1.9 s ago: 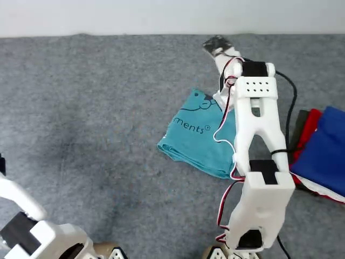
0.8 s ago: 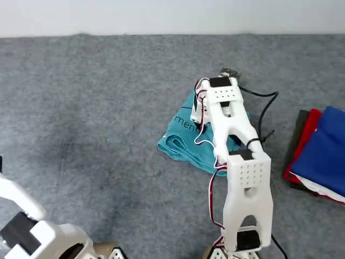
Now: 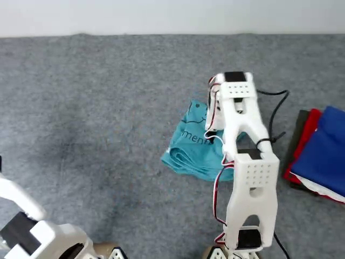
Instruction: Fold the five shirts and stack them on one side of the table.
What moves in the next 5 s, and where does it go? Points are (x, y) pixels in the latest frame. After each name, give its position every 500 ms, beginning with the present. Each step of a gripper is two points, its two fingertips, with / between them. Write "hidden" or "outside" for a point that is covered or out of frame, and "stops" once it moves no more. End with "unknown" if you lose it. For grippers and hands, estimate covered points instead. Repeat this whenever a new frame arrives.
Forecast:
folded teal printed shirt: (207, 145) (268, 133) (320, 128) (334, 146) (331, 154) (329, 158) (331, 155) (334, 152) stops
right gripper: (212, 140)/(225, 140) (271, 129)/(280, 131) (318, 120)/(325, 123) outside outside (314, 148)/(329, 155) (288, 161)/(315, 172) outside outside outside outside

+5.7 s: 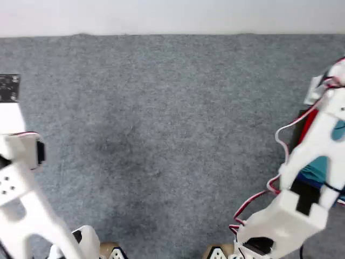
left gripper: (28, 161)/(33, 161) (71, 157)/(76, 157) (95, 154)/(100, 155) (99, 169)/(104, 170) (100, 178)/(105, 179) stops
right gripper: (317, 112)/(326, 117) (273, 136)/(280, 139) (249, 171)/(254, 172) (236, 190)/(241, 190) (234, 197)/(240, 197) stops

